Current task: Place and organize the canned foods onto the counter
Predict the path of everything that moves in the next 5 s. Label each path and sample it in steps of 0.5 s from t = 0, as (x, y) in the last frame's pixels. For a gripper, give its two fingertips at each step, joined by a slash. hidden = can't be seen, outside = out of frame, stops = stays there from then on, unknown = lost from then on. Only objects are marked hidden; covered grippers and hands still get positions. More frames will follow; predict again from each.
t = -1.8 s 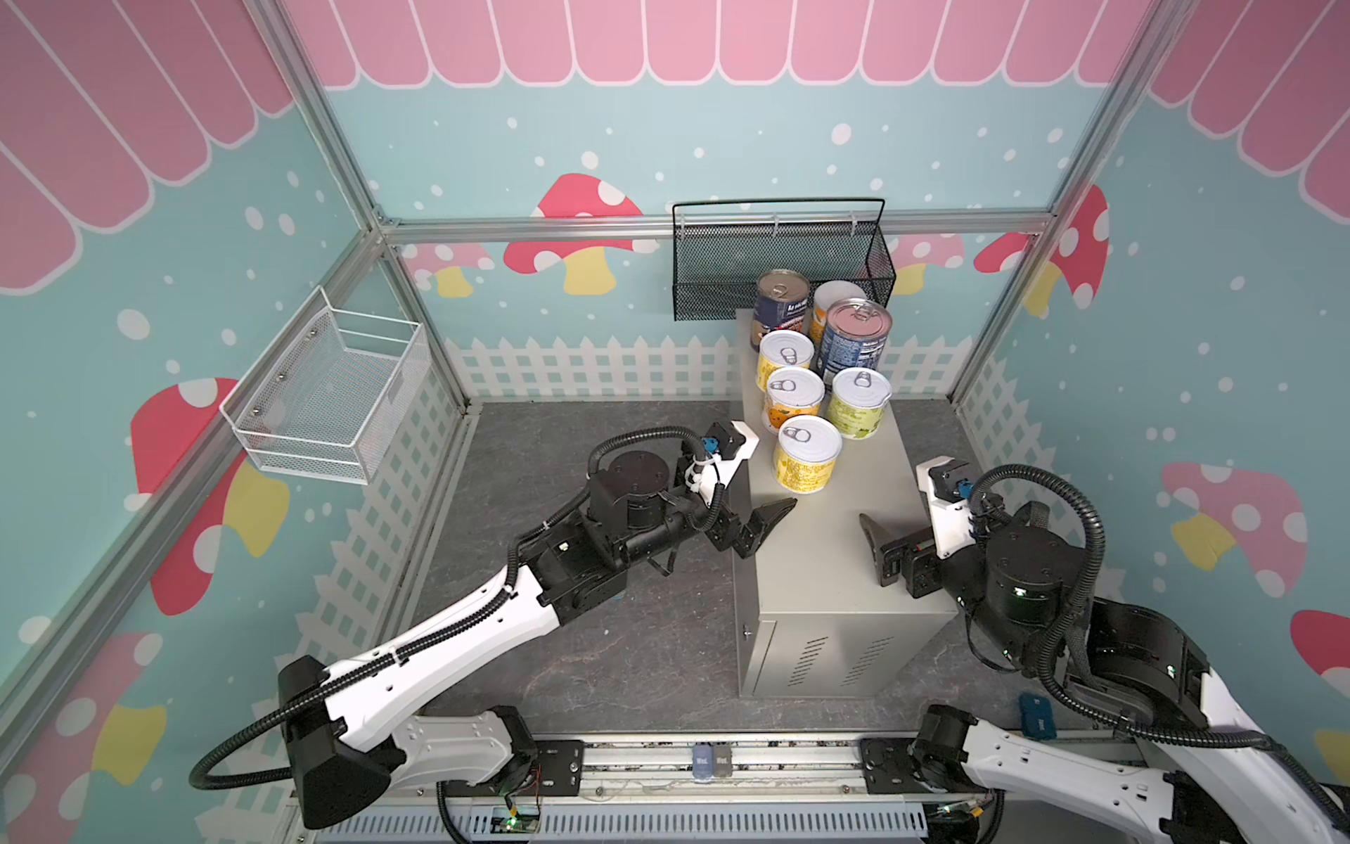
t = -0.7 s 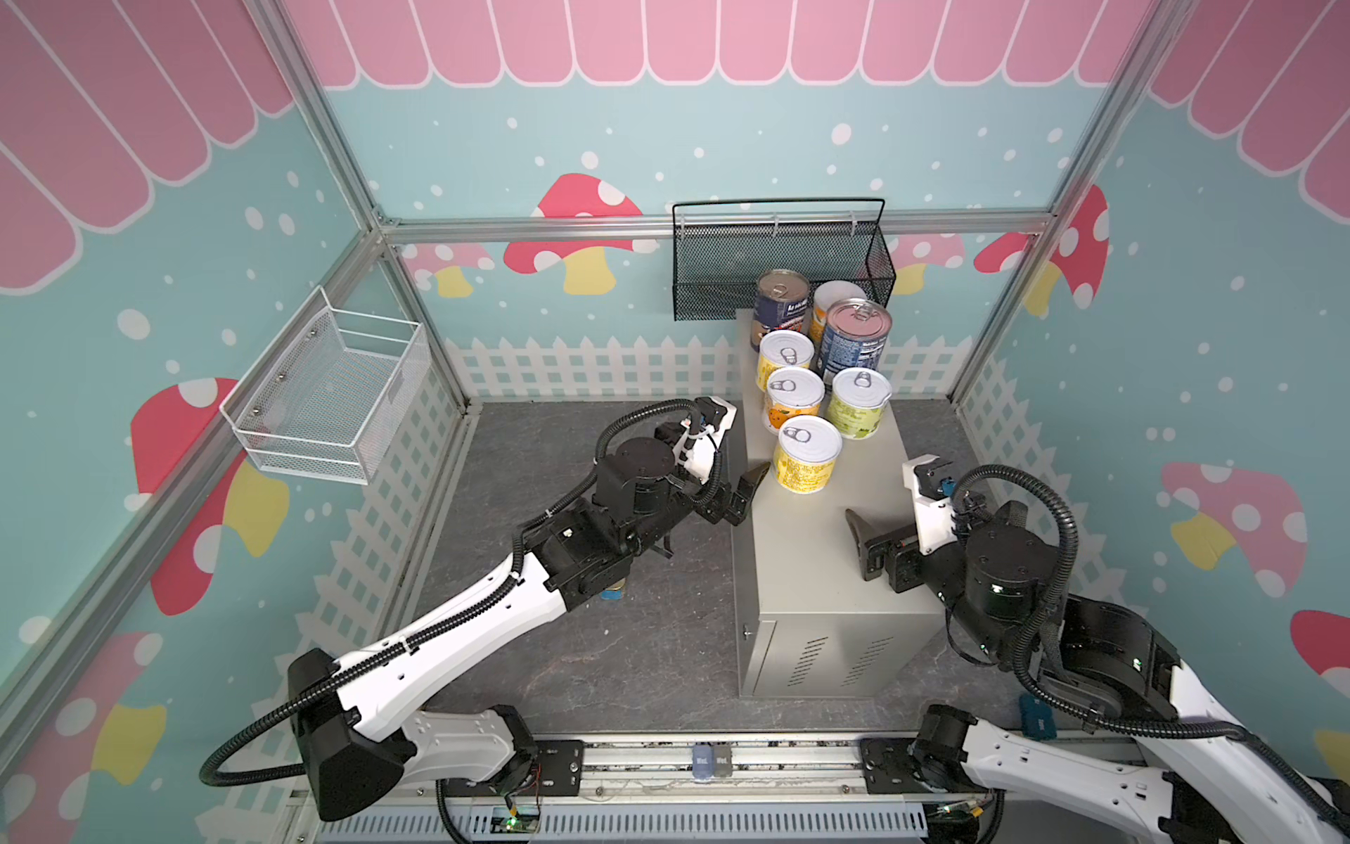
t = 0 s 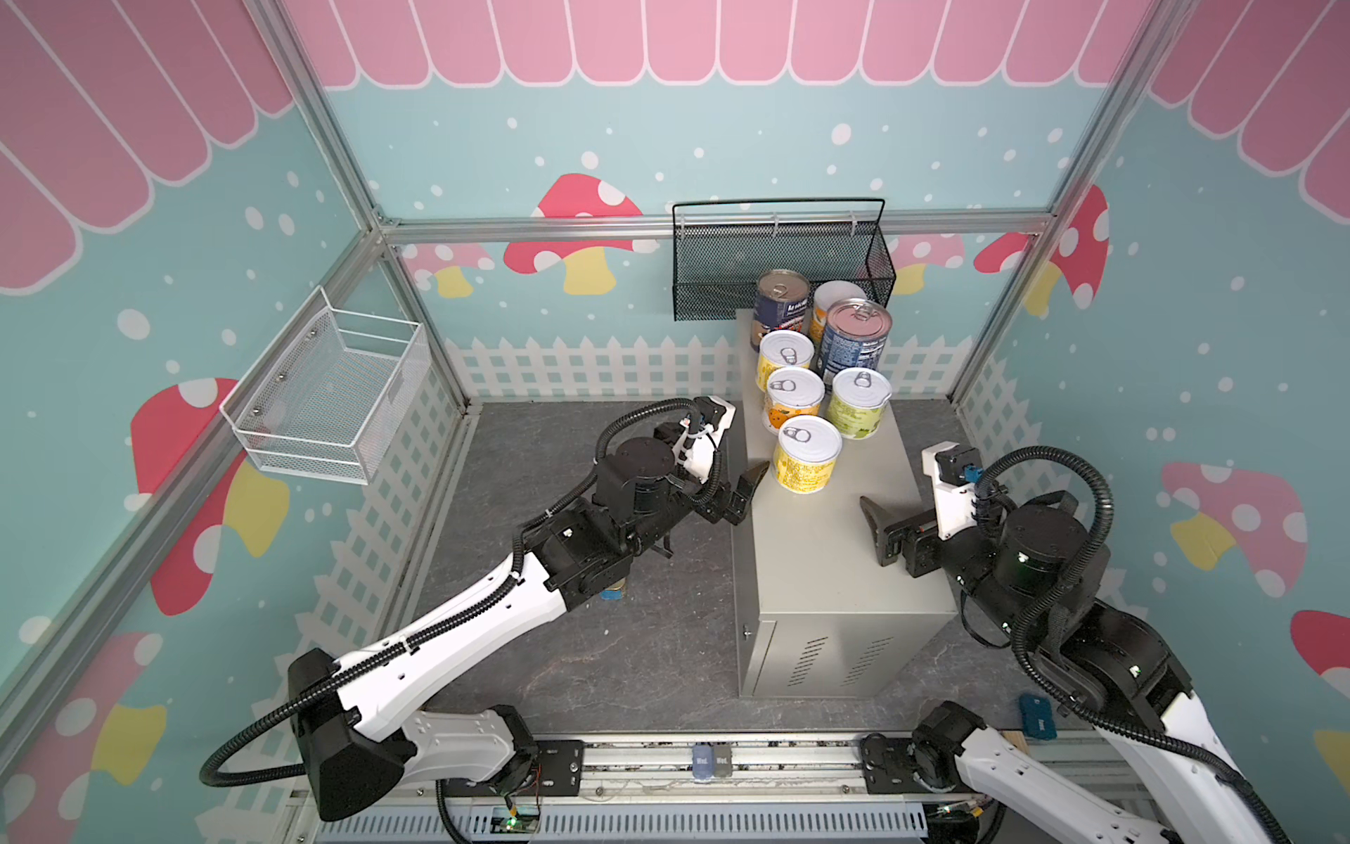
robot's left gripper: (709, 428)/(767, 466) (709, 428)/(766, 465) (714, 422)/(770, 459) (714, 422)/(770, 459) (712, 422)/(769, 459) (712, 422)/(769, 459) (712, 422)/(769, 458) (685, 427)/(743, 462) (587, 458)/(646, 465) (583, 534)/(638, 532) (584, 562)/(636, 557)
robot's right gripper: (862, 499)/(931, 471) (848, 471)/(914, 442) (841, 457)/(905, 428) (839, 457)/(901, 426) (838, 457)/(900, 425) (837, 456)/(899, 425) (837, 457)/(899, 426) (865, 474)/(933, 445) (881, 515)/(944, 472) (852, 554)/(890, 487) (823, 551)/(847, 486)

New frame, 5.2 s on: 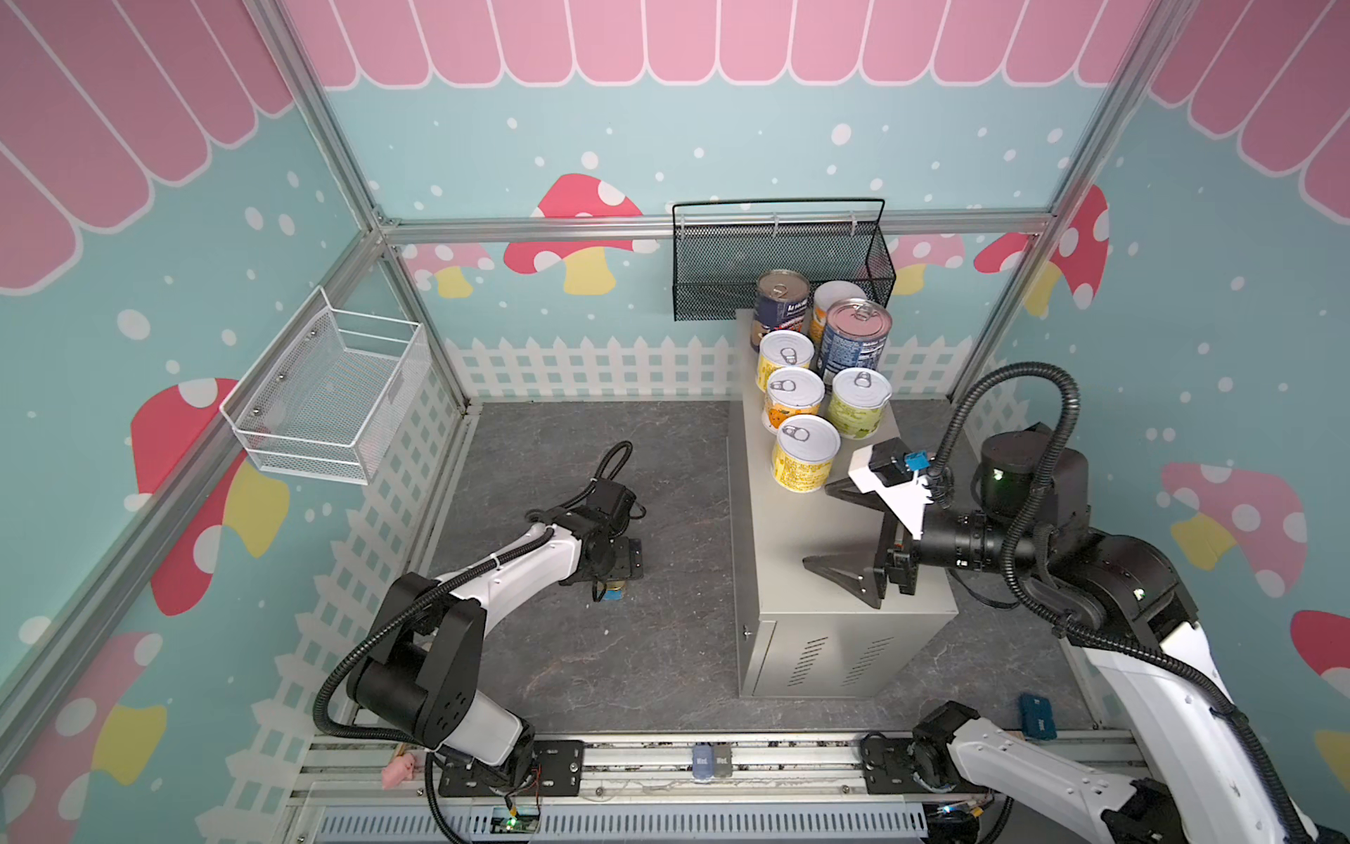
blue rectangular tin with gold lid: (610, 568) (610, 568) (618, 552) (627, 532) (637, 512) (682, 517) (735, 527) (789, 538) (826, 532) (856, 527) (862, 521)
robot's left gripper: (582, 571)/(633, 566) (590, 570)/(631, 565) (595, 569)/(623, 565) (593, 560)/(621, 557) (615, 511)/(643, 514) (668, 533)/(691, 553) (714, 551)/(734, 584) (763, 529)/(784, 566) (822, 517)/(843, 554) (829, 516)/(849, 554) (832, 512)/(850, 551)
robot's right gripper: (805, 560)/(825, 492) (738, 583)/(756, 510) (720, 594)/(741, 516) (734, 571)/(765, 497) (762, 553)/(803, 483) (804, 535)/(861, 482) (840, 536)/(907, 497) (871, 535)/(943, 501) (907, 532)/(980, 495) (894, 550)/(957, 498) (894, 548)/(956, 492)

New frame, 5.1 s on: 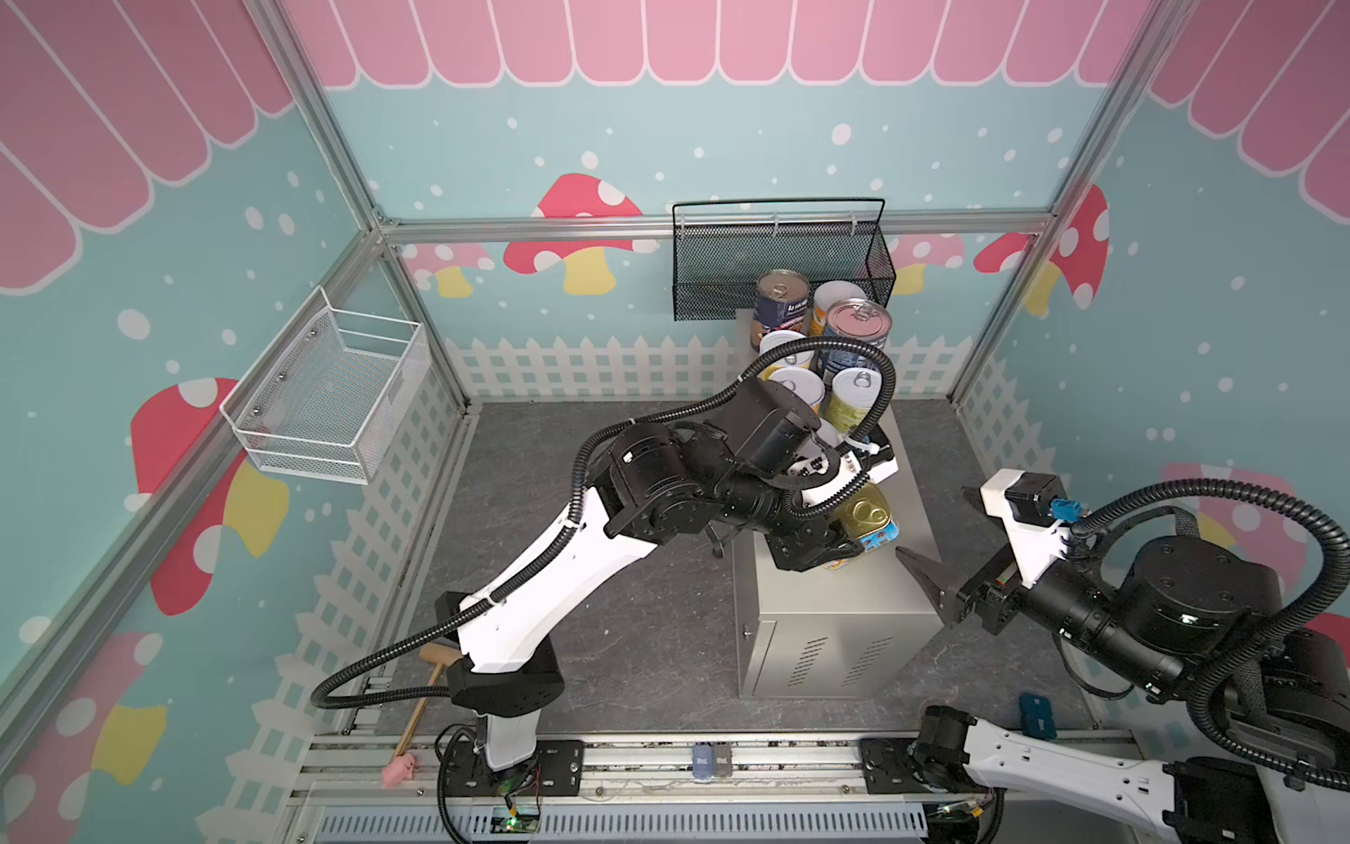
blue rectangular tin with gold lid: (863, 519) (867, 530) (861, 532) (861, 530) (879, 519) (877, 511) (875, 500) (880, 493) (884, 489) (885, 485) (886, 470)
robot's left gripper: (836, 510)/(855, 549) (836, 519)/(859, 564) (804, 522)/(830, 583) (776, 498)/(812, 551) (797, 480)/(839, 527) (735, 469)/(781, 514) (684, 464)/(731, 505) stops
robot's right gripper: (897, 549)/(958, 492) (904, 554)/(965, 497) (867, 569)/(923, 511) (861, 549)/(922, 496) (870, 538)/(935, 491) (855, 530)/(924, 489) (857, 517)/(930, 482) (867, 507)/(945, 481) (882, 514)/(962, 498) (885, 506)/(967, 491) (883, 487)/(963, 476)

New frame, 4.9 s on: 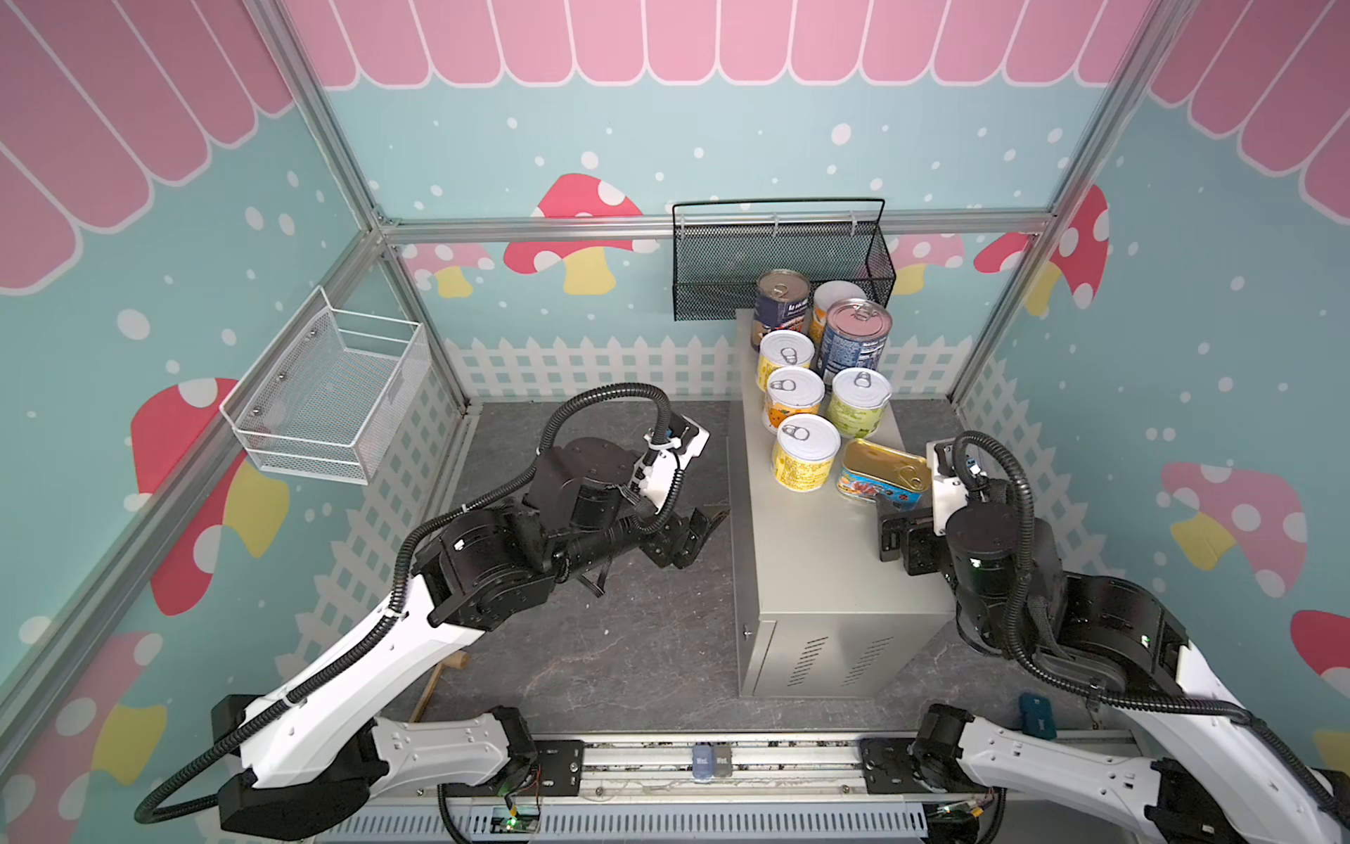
robot's left gripper: (679, 469)/(726, 509) (677, 472)/(724, 511) (688, 475)/(733, 514) (669, 478)/(715, 520) (653, 483)/(699, 527) (647, 483)/(695, 529) (641, 485)/(688, 531) (650, 485)/(697, 529) (659, 484)/(704, 528) stops
robot's right gripper: (878, 496)/(959, 482) (874, 477)/(951, 460) (900, 428)/(985, 409) (941, 374)/(1019, 358) (923, 418)/(979, 381) (911, 467)/(950, 419) (927, 466)/(960, 428) (940, 448)/(973, 418) (935, 453)/(967, 427) stops

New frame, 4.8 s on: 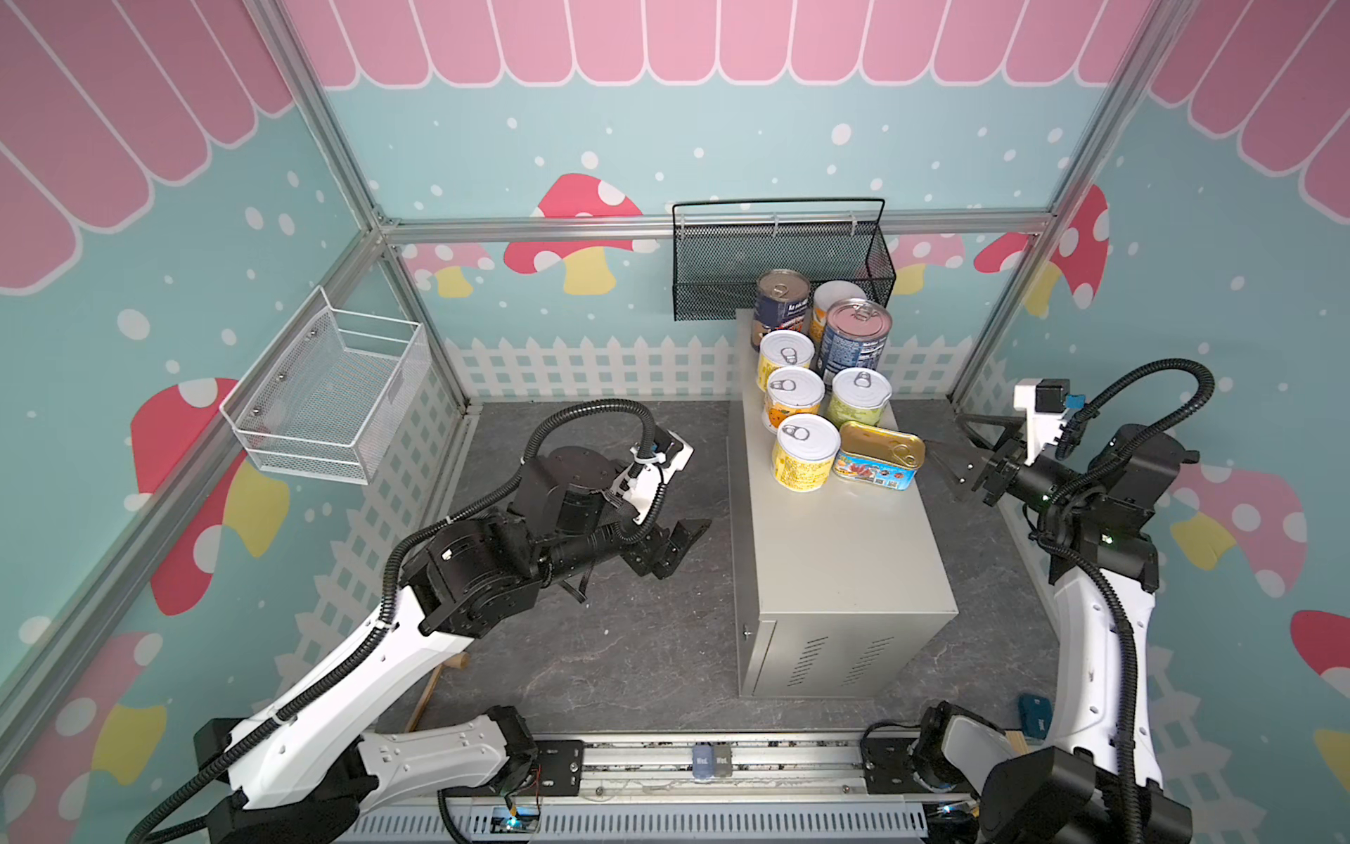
robot's left gripper: (662, 479)/(707, 522) (671, 479)/(715, 523) (673, 479)/(717, 524) (678, 481)/(722, 524) (685, 473)/(729, 516) (687, 473)/(732, 515) stops
robot's right gripper: (924, 443)/(954, 419) (924, 461)/(969, 435) (899, 483)/(941, 452) (900, 469)/(942, 445) (915, 450)/(964, 418) (909, 412)/(954, 385) (894, 417)/(943, 395) (895, 416)/(946, 394) (899, 415)/(953, 394) (902, 416)/(959, 394) (906, 418)/(965, 396)

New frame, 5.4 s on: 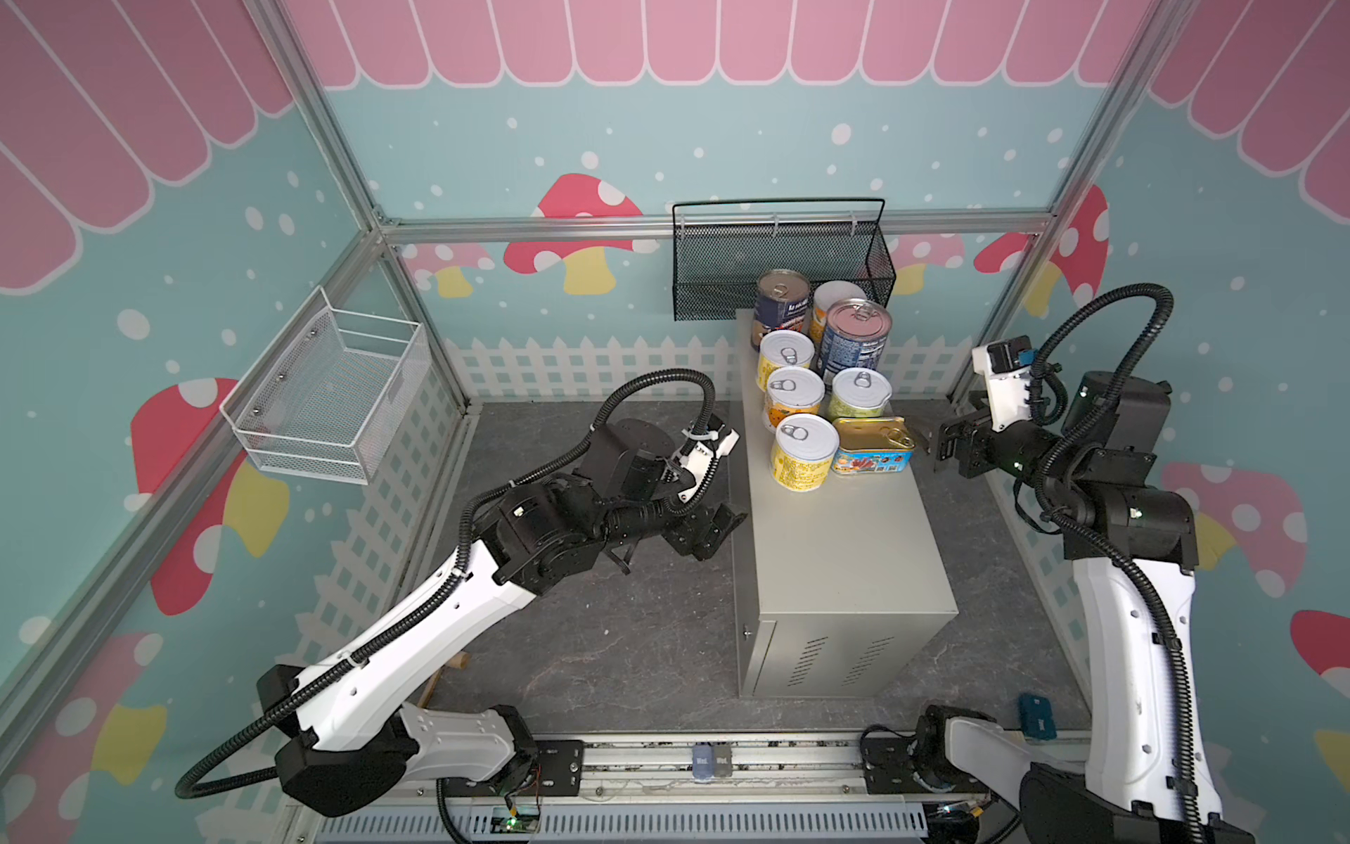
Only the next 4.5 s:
robot's left gripper: (700, 473)/(744, 513) (700, 472)/(744, 513) (700, 472)/(744, 513) (700, 472)/(744, 513) (701, 472)/(745, 513) (701, 473)/(745, 513) (710, 453)/(756, 492) (676, 422)/(730, 451) (551, 407)/(613, 407) (517, 482)/(572, 476)
robot's right gripper: (908, 419)/(968, 397) (908, 417)/(968, 395) (910, 416)/(972, 395) (911, 422)/(975, 400) (913, 426)/(978, 404) (911, 422)/(975, 399) (917, 400)/(983, 369) (925, 398)/(996, 370) (989, 397)/(1050, 404) (899, 503)/(951, 507)

